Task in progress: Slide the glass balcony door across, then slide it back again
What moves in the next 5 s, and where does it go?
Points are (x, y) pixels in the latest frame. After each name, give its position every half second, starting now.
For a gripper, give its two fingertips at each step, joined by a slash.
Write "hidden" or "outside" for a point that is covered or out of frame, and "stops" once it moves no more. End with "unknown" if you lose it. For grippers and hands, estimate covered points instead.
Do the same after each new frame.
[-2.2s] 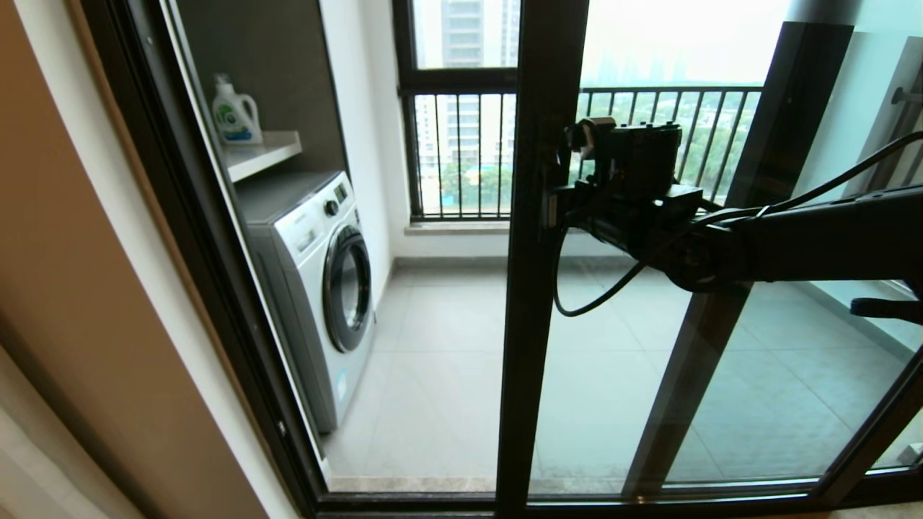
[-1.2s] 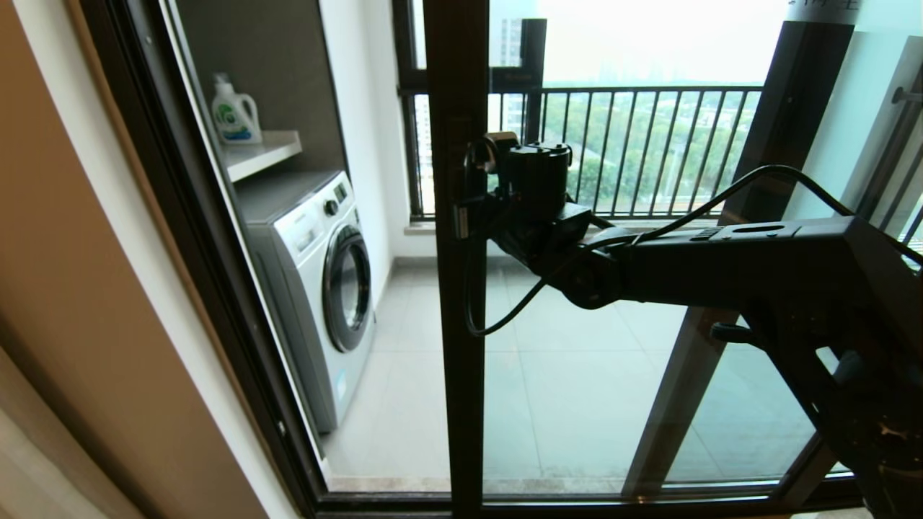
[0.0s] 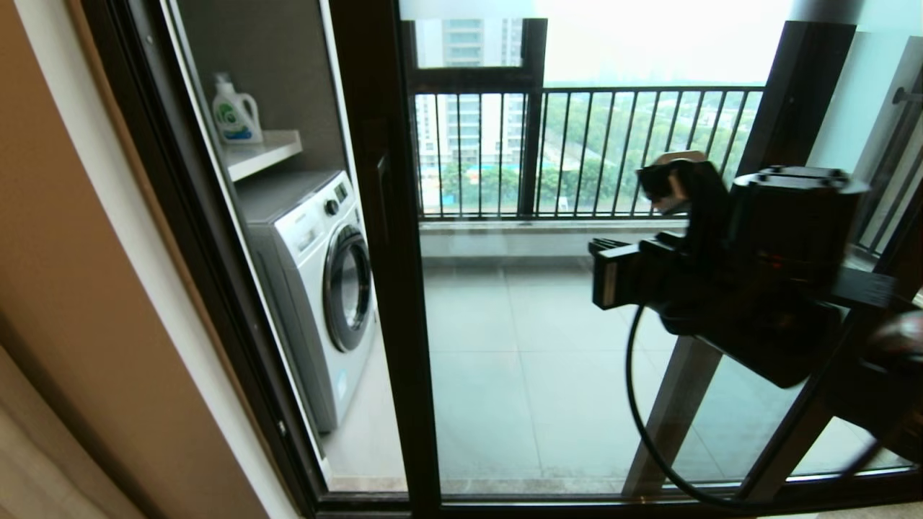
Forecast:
robot's left gripper: outside outside outside outside outside outside outside outside outside (126, 187)/(129, 187) (255, 159)/(257, 158)
robot's right gripper: (570, 229)/(572, 228) outside outside outside outside stops

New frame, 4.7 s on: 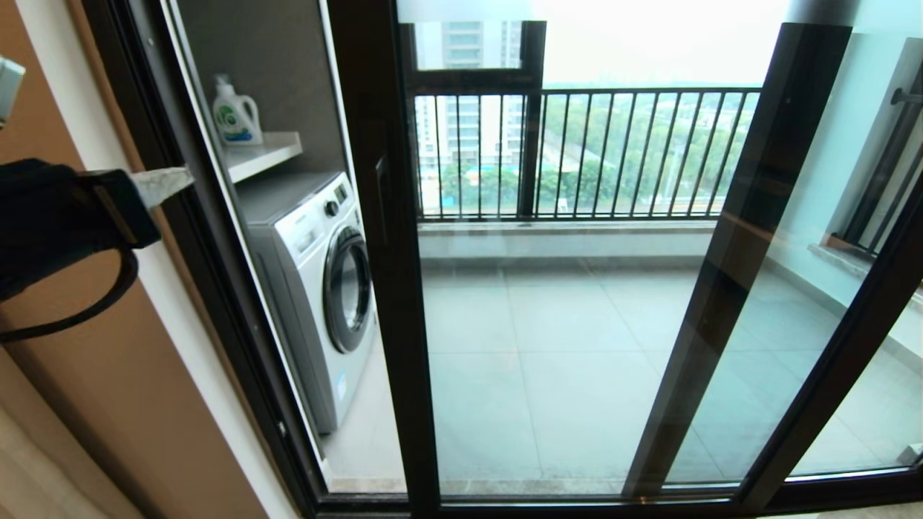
black-framed sliding glass door: (637, 242) (637, 242) (637, 242) (637, 242) (637, 242) (637, 242) (637, 242) (637, 242) (632, 242) (619, 242) (602, 242)
robot's left gripper: (197, 160)/(200, 160) (296, 168)/(298, 167) (355, 174)/(357, 174) (381, 165)/(383, 164) (416, 159)/(418, 159) (416, 166)/(419, 166) (399, 171)/(401, 171) (384, 169)/(386, 169) (372, 167)/(374, 167) (354, 172)/(356, 172) (332, 183)/(334, 183)

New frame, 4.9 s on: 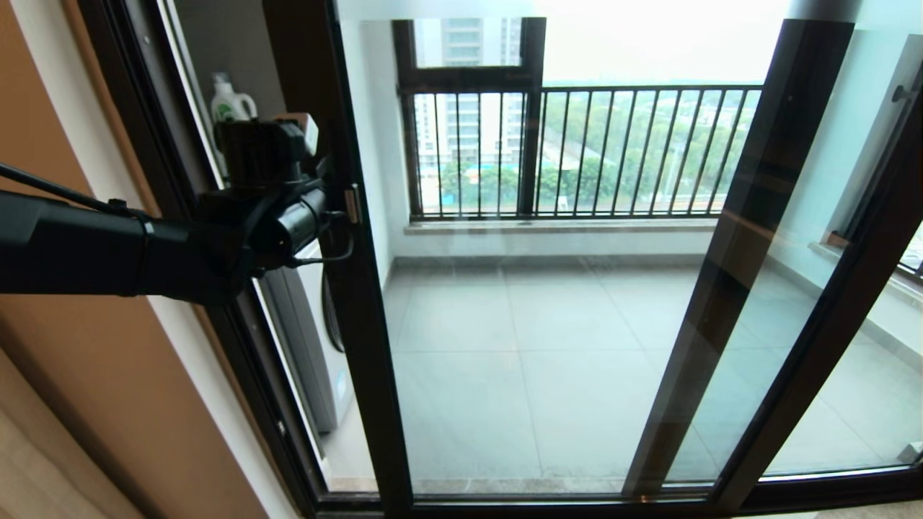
black-framed sliding glass door: (604, 242) (587, 242) (573, 242) (556, 242) (535, 242) (513, 242) (493, 242) stops
robot's left gripper: (337, 182)/(339, 182) (309, 179)/(311, 179) (286, 182)/(288, 182) (264, 183)/(266, 183) (235, 190)/(237, 190) (210, 192)/(213, 192) (175, 183)/(178, 183) (155, 184)/(157, 184) (170, 163)/(172, 163) (158, 165)/(161, 165) (144, 192)/(146, 192)

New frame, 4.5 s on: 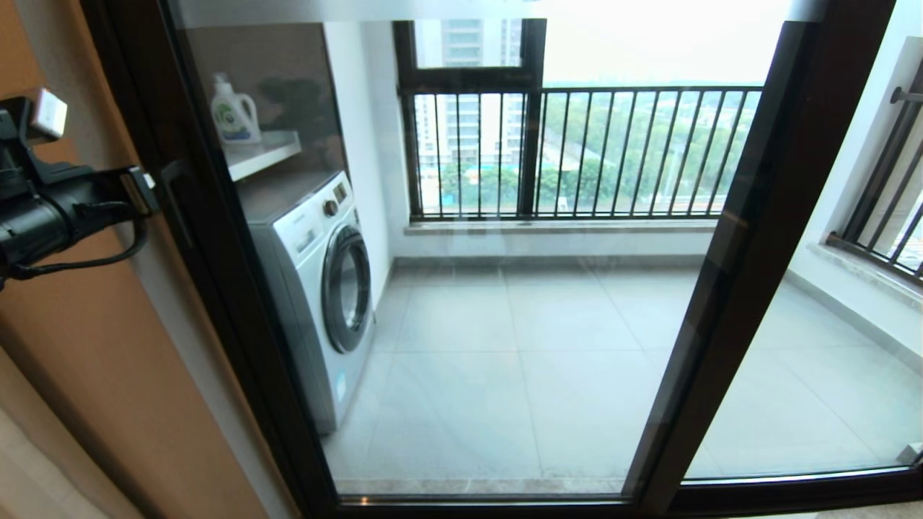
robot's left gripper: (155, 168)/(158, 168) (145, 193)/(147, 192) (167, 207)/(169, 207) (188, 218)/(190, 218) (207, 214)/(210, 214) (229, 193)/(231, 193) (243, 174)/(245, 174) (243, 181)/(245, 181) (219, 238)/(221, 238) (99, 274)/(102, 274) outside

